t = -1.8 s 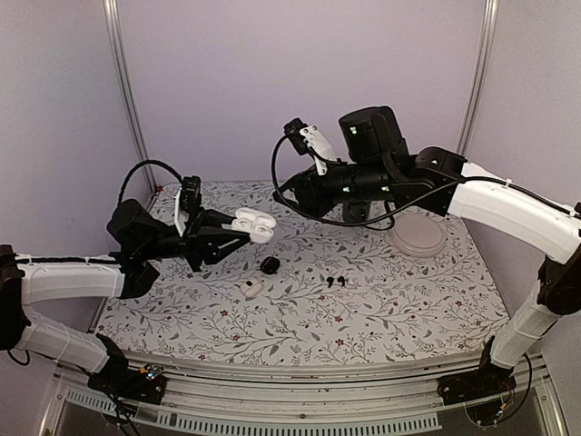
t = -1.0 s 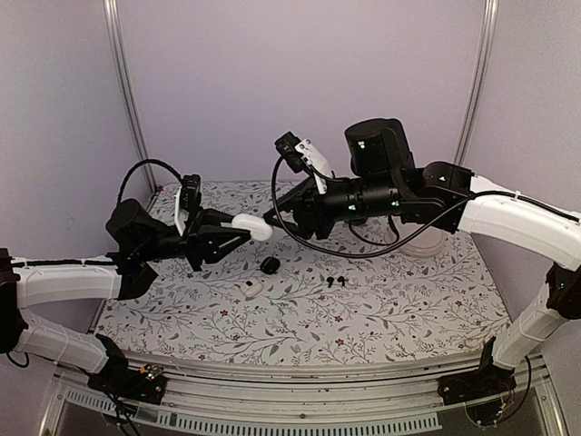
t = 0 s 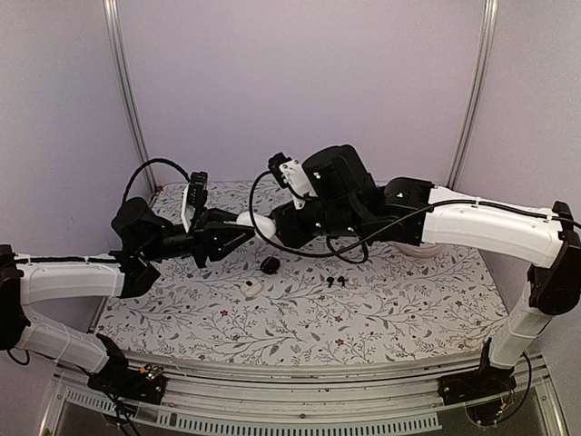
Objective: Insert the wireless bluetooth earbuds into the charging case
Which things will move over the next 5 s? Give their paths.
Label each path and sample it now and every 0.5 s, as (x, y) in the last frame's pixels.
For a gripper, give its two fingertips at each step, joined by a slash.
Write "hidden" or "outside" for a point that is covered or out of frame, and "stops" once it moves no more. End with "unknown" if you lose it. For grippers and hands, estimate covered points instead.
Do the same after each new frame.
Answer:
white oval charging case: (256, 224) (261, 218) (269, 216) (272, 234) (270, 239) (270, 239) (270, 239) (270, 239) (270, 239) hidden hidden
beige charging case: (251, 288) (251, 288) (251, 288) (251, 288) (251, 288) (251, 288) (251, 288) hidden hidden (288, 257) (302, 243)
robot's left gripper: (254, 223)/(253, 230) (258, 215)/(259, 218) (265, 219)/(268, 216) (269, 235)/(273, 231) (242, 239)/(264, 228) (206, 230)/(231, 222) (236, 254)/(260, 253) (240, 278)/(263, 285) (252, 289)/(262, 294) (285, 258)/(293, 266) (300, 247)/(309, 257)
robot's right gripper: (266, 222)/(284, 213) (302, 206)/(322, 201) (332, 229)/(351, 226) (341, 241)/(360, 238) (337, 239)/(359, 237) (350, 240)/(383, 240) (337, 251)/(370, 251) (325, 249)/(357, 247) (323, 250)/(356, 247) (310, 253)/(335, 246) (307, 239)/(324, 244)

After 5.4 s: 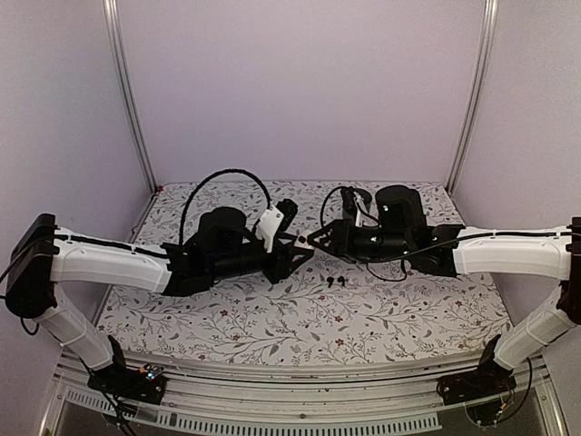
beige charging case: (304, 241) (303, 240) (305, 242) (307, 245) (307, 254) (308, 257) (309, 258) (304, 259) (296, 236) (293, 226) (292, 226)
robot's left gripper: (300, 242)/(311, 252) (301, 240)/(312, 251) (297, 242)/(310, 262) (298, 251)/(295, 265) (303, 248)/(300, 258) (309, 260)/(305, 269) (309, 261)/(307, 266) (304, 263)/(303, 267) (296, 233)/(295, 237) (293, 224)/(291, 228) (291, 226)/(290, 230)
robot's right gripper: (308, 240)/(317, 244) (308, 239)/(313, 242) (312, 237)/(317, 238) (314, 241)/(317, 238) (313, 253)/(314, 248) (313, 255)/(315, 251) (314, 257)/(316, 253) (311, 251)/(321, 236) (308, 233)/(328, 222) (305, 226)/(329, 218) (304, 229)/(329, 218)

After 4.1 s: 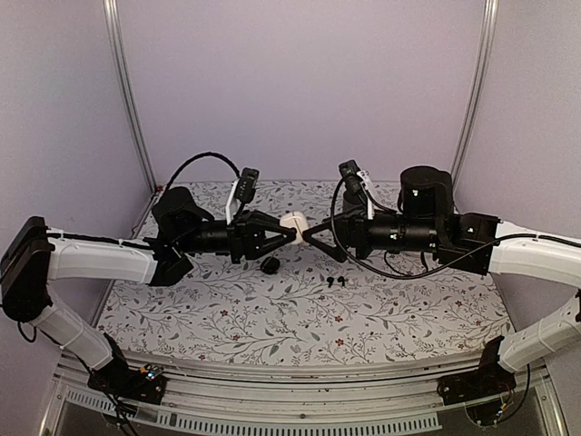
beige charging case: (294, 227) (293, 226) (291, 225) (290, 224) (290, 222) (290, 220) (290, 219) (290, 219) (299, 221) (311, 228) (309, 231)
robot's left gripper: (295, 229)/(294, 233) (292, 225)/(291, 229) (291, 226)/(290, 229) (290, 229)/(289, 232) (288, 228)/(285, 232) (289, 223)/(286, 227) (290, 224)/(287, 227) (291, 224)/(288, 228) (298, 231)/(292, 246) (295, 233)/(291, 247) (299, 242)/(296, 254)
robot's right gripper: (305, 234)/(325, 223) (306, 225)/(331, 217) (299, 232)/(324, 218) (297, 220)/(324, 211) (316, 215)/(341, 210) (308, 228)/(321, 223) (303, 221)/(309, 220) (302, 221)/(303, 221) (312, 217)/(314, 216) (322, 221)/(324, 219) (320, 226)/(322, 223)

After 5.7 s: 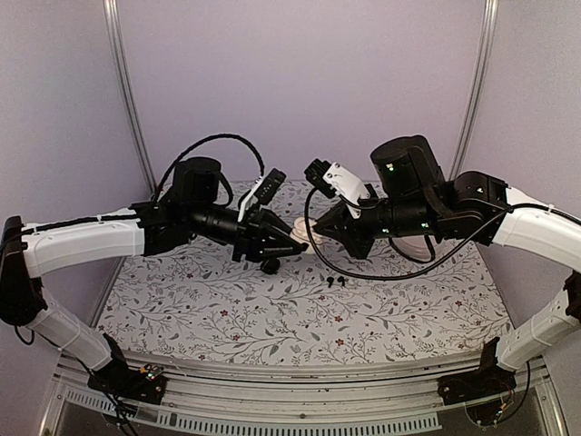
beige charging case: (307, 234) (307, 234) (300, 236) (290, 232) (281, 228) stops
robot's left gripper: (302, 243)/(301, 250) (303, 242)/(302, 248) (298, 246)/(298, 253) (285, 242)/(287, 248) (276, 233)/(278, 239) stops
robot's right gripper: (315, 229)/(317, 226) (315, 229)/(319, 223) (308, 243)/(322, 223) (340, 247)/(358, 236) (352, 289)/(366, 288) (350, 291)/(360, 292) (349, 293)/(357, 293) (347, 293)/(356, 293) (347, 295)/(355, 295) (344, 293)/(353, 294) (345, 292)/(349, 293)

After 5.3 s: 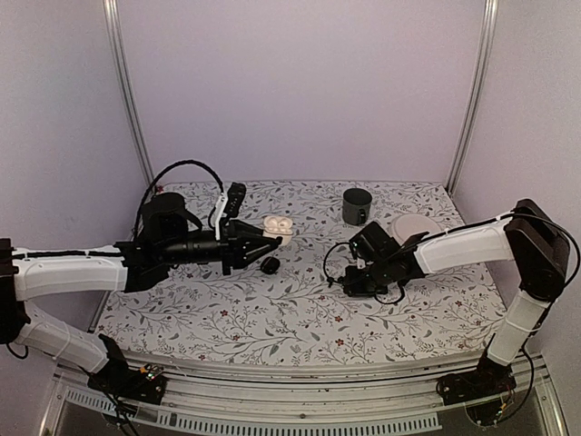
beige charging case: (278, 231) (288, 241) (298, 246) (289, 242) (273, 232) (264, 224) (262, 224) (264, 229) (272, 240) (280, 253) (282, 255)
robot's left gripper: (275, 238)/(277, 244) (286, 252)/(287, 257) (291, 256)/(291, 260) (294, 247)/(293, 252) (269, 238)/(270, 241) (258, 230)/(260, 233) (259, 232)/(261, 236) (259, 232)/(261, 236) (273, 248)/(277, 253) (275, 262)/(280, 266) (278, 264)/(283, 269)
robot's right gripper: (346, 289)/(350, 289) (353, 262)/(357, 262) (344, 234)/(348, 232) (332, 229)/(337, 225) (351, 248)/(360, 246) (348, 261)/(358, 260) (348, 275)/(358, 274) (348, 281)/(358, 281) (349, 284)/(360, 285) (345, 280)/(356, 282) (348, 279)/(354, 280)

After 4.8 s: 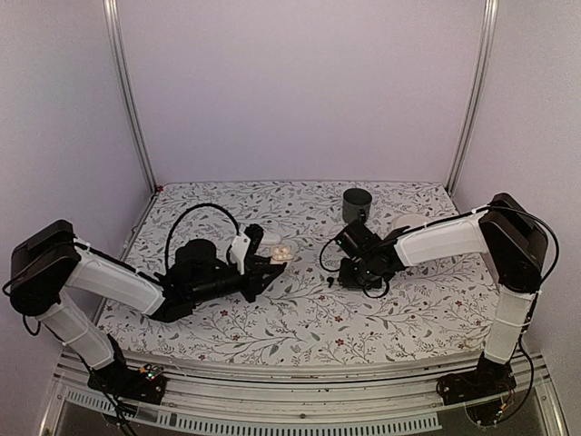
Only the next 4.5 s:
beige charging case: (281, 254) (283, 258) (285, 261) (289, 262) (292, 262) (295, 264) (299, 263) stops
beige earbud: hidden hidden hidden (324, 277) (317, 269) (312, 267) (309, 265) stops
robot's left gripper: (278, 263)/(283, 268) (279, 266)/(284, 271) (282, 265)/(287, 271) (286, 267)/(290, 275) (288, 268)/(292, 276) (292, 269)/(295, 278) (297, 266)/(300, 275) stops
robot's right gripper: (348, 280)/(354, 281) (354, 288)/(359, 288) (341, 280)/(345, 279) (329, 274)/(331, 274) (321, 265)/(322, 266) (317, 265)/(318, 267) (314, 265)/(315, 268) (315, 261)/(316, 264) stops

